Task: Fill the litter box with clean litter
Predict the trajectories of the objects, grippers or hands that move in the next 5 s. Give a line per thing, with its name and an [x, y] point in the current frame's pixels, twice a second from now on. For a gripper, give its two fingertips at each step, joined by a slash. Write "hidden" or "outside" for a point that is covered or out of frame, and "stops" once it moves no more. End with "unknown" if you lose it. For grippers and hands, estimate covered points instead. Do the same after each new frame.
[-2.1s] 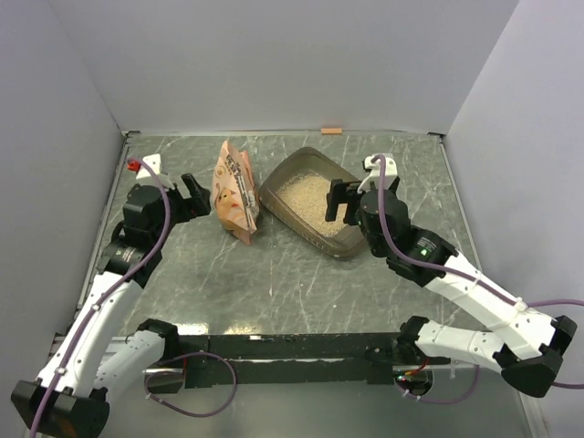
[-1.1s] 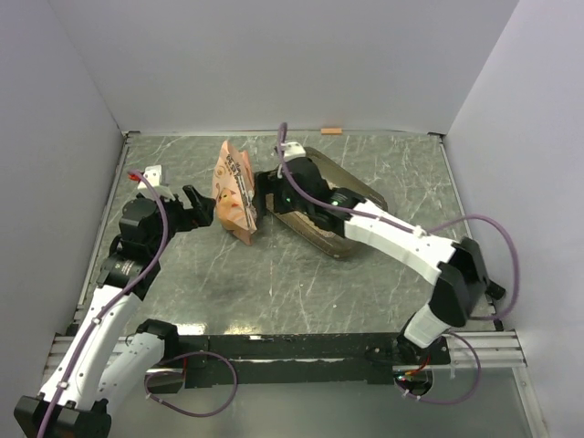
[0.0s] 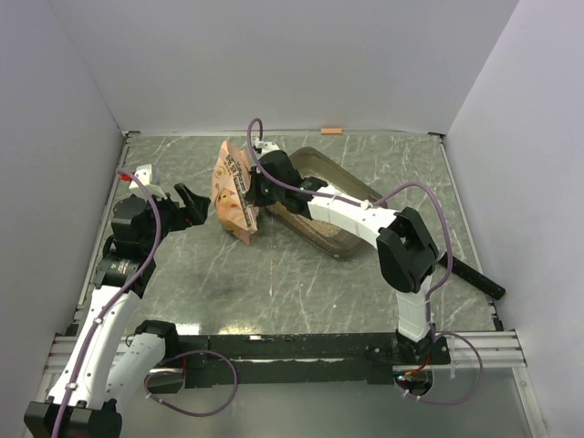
orange litter bag: [235, 193] [236, 193] [236, 193] [236, 193] [236, 193] [236, 193] [236, 193] [236, 193] [236, 196] [249, 219] [272, 256]
beige bag clip: [247, 192] [270, 196] [301, 224] [324, 271] [332, 291] stops
robot's right gripper: [249, 197]/[249, 197] [272, 193]/[272, 193] [315, 225]/[315, 225] [327, 275]/[328, 274] [324, 288]/[336, 283] [309, 263]/[327, 257] [251, 198]/[273, 191] [234, 189]/[256, 184] [238, 193]/[238, 193] [250, 219]/[250, 219] [276, 258]/[276, 258]

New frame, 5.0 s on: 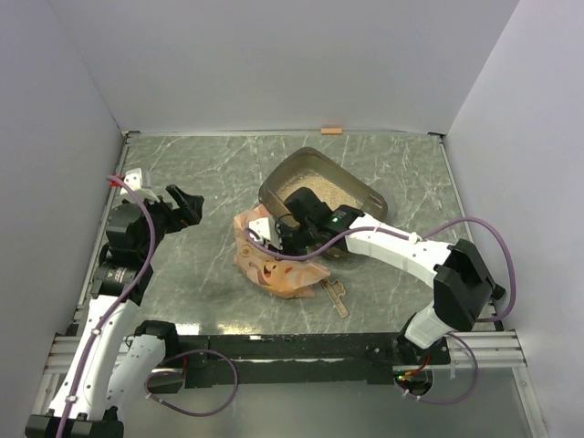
orange litter bag: [273, 257] [272, 261] [271, 262] [272, 261] [274, 265] [276, 269] [275, 270] [269, 265] [252, 256] [245, 242] [241, 238]
robot's left gripper: [172, 204]/[201, 197] [221, 212]/[242, 215] [250, 232]/[262, 240] [256, 235]/[256, 235] [251, 240]/[251, 240] [253, 248]/[253, 248] [253, 251]/[253, 251] [204, 204]/[211, 207] [163, 203]/[175, 202] stops
robot's right gripper: [276, 258]/[276, 258] [270, 273]/[270, 273] [269, 271]/[268, 268] [283, 268]/[281, 245] [293, 240]/[312, 206] [291, 245]/[303, 212] [272, 258]/[273, 236] [262, 238]/[262, 238] [228, 229]/[228, 229] [227, 206]/[227, 206] [217, 225]/[220, 220]

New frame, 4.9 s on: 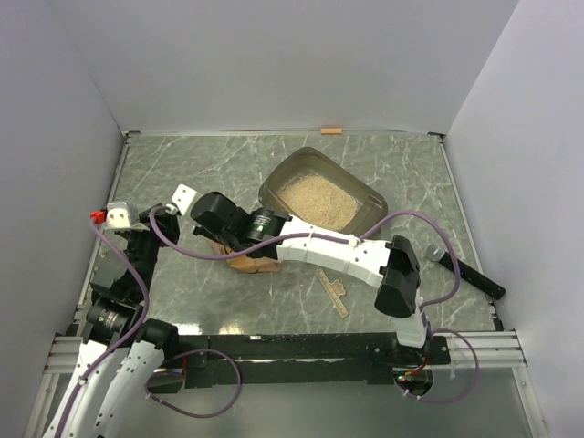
orange litter bag: [242, 239] [237, 232] [236, 230] [236, 230] [237, 226] [234, 221] [236, 220] [237, 221] stops
robot's right gripper: [219, 223]/[219, 222] [272, 195]/[291, 178] [282, 240]/[298, 219] [268, 253]/[277, 233] [270, 245]/[270, 245] [259, 245]/[259, 245] [260, 232]/[260, 232] [264, 247]/[272, 234] [289, 215]/[289, 215] [265, 229]/[265, 229] [247, 232]/[250, 230]

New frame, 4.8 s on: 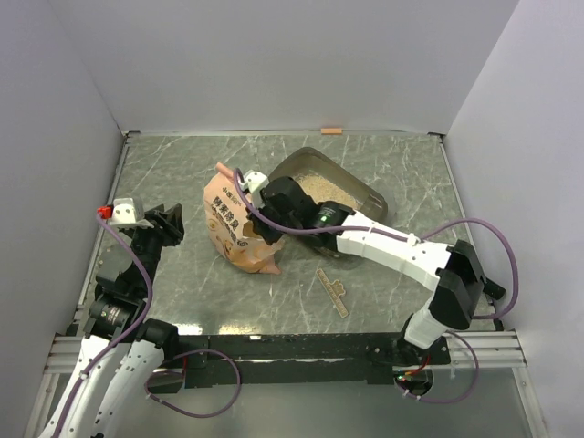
robot's left gripper: [163, 205]/[179, 204] [163, 205]/[179, 204] [163, 205]/[179, 204] [156, 206]/[184, 203] [153, 206]/[188, 203] stops
robot's right gripper: [254, 230]/[254, 230] [232, 239]/[255, 219] [233, 237]/[257, 215] [285, 238]/[313, 217] [342, 243]/[375, 244] [385, 244]/[408, 256] [393, 239]/[410, 249] [386, 233]/[401, 242] [382, 237]/[395, 244] [384, 242]/[388, 244] [397, 220]/[404, 223]

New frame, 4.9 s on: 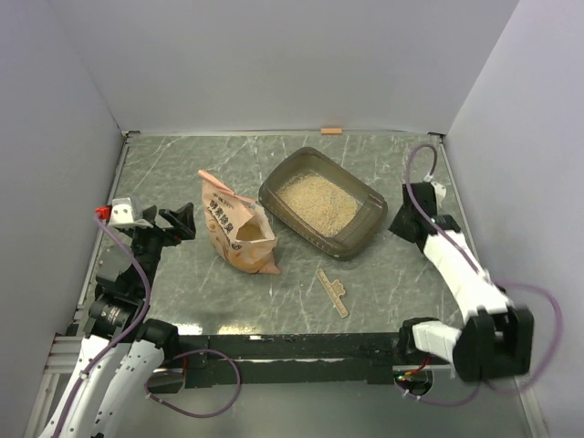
clear plastic scoop: hidden [337, 177] [267, 254] [265, 272] [264, 288] [263, 289] [261, 276] [260, 263] [263, 242] [269, 218] [268, 213]
robot's left gripper: [156, 206]/[190, 203] [179, 195]/[211, 206] [212, 210]/[233, 247] [223, 232]/[238, 275] [231, 245]/[239, 291] [237, 260]/[239, 290] [238, 275]/[238, 280] [237, 265]/[237, 266] [236, 223]/[237, 224] [237, 216]/[237, 216] [239, 210]/[239, 210]
robot's right gripper: [396, 228]/[402, 231] [344, 223]/[351, 220] [304, 293]/[304, 288] [310, 314]/[309, 308] [310, 326]/[309, 320] [309, 330]/[308, 324] [305, 333]/[304, 328] [297, 319]/[299, 297] [292, 239]/[312, 215] [312, 203]/[332, 188] [315, 201]/[328, 186]

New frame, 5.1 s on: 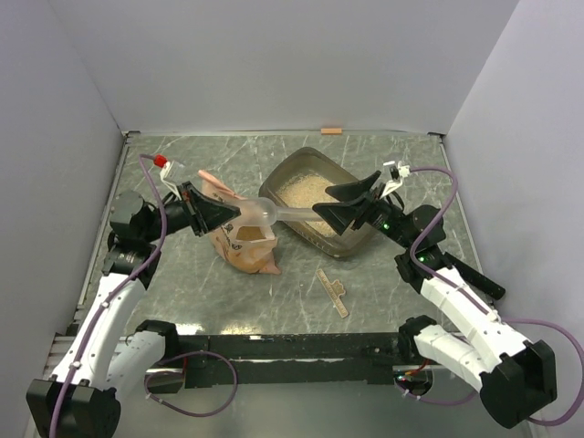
clear plastic scoop: [267, 213] [268, 217] [269, 221] [269, 224] [269, 224] [269, 225] [287, 221] [311, 242] [313, 257] [312, 268] [307, 244]
robot's left gripper: [239, 211]/[239, 211] [239, 218]/[239, 219] [239, 218]/[239, 218] [239, 219]/[239, 220] [239, 219]/[239, 219] [237, 216]/[240, 221] [223, 189]/[241, 209] [224, 176]/[245, 206] [227, 170]/[242, 202] [233, 180]/[238, 193] [231, 200]/[231, 200]
robot's right gripper: [314, 203]/[326, 187] [311, 214]/[318, 195] [301, 232]/[304, 212] [295, 231]/[297, 218] [295, 230]/[296, 220] [296, 229]/[297, 224] [317, 229]/[320, 224] [339, 251]/[343, 246] [342, 266]/[345, 260] [339, 275]/[342, 269] [334, 248]/[338, 244]

